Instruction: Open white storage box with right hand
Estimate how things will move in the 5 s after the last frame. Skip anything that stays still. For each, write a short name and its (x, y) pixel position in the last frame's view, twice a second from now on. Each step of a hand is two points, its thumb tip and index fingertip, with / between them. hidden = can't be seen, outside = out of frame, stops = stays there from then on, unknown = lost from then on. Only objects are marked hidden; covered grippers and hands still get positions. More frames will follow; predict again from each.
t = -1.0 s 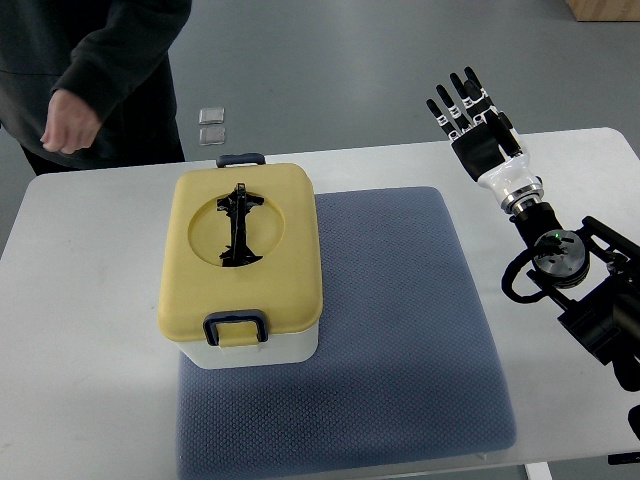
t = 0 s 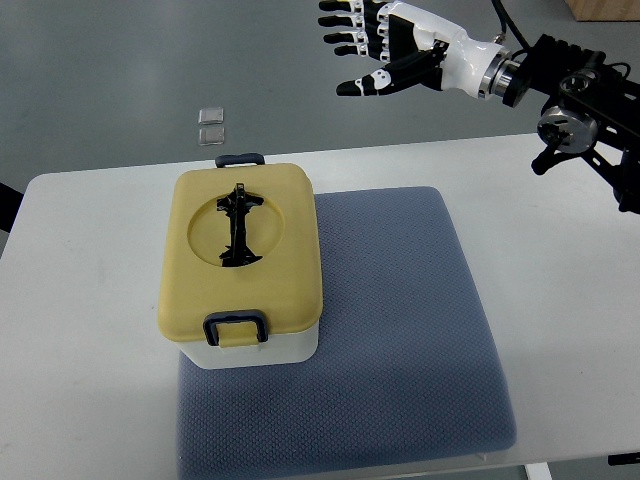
yellow box lid with black handle: (241, 250) (241, 250) (241, 250) (241, 250) (240, 250) (243, 238) (295, 192) (415, 187) (445, 254) (401, 298) (402, 305)
white and black robot hand: (339, 90)/(336, 51) (303, 140)/(221, 63) (285, 197)/(206, 133) (259, 219)/(180, 156) (241, 216)/(159, 165) (233, 196)/(188, 189) (299, 146)/(255, 139) (419, 143)/(379, 132) (451, 222)/(415, 212) (435, 261)/(391, 231) (457, 265)/(398, 197)

